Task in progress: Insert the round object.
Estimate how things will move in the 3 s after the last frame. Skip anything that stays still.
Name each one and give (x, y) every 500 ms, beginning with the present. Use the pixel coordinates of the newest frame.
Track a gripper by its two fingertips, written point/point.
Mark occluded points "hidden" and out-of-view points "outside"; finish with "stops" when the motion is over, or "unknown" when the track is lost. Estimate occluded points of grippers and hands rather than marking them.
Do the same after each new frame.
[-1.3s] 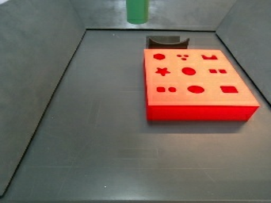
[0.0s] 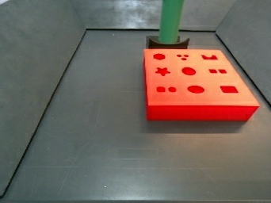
green cylinder: (171, 18) (183, 19) (189, 25) (196, 37) (195, 45) (195, 51) (196, 53)
gripper: outside (195, 3)/(173, 3) (199, 16)/(179, 16) (205, 31)/(188, 31) (209, 42)/(193, 42) (202, 46)/(186, 46) (205, 51)/(190, 51)

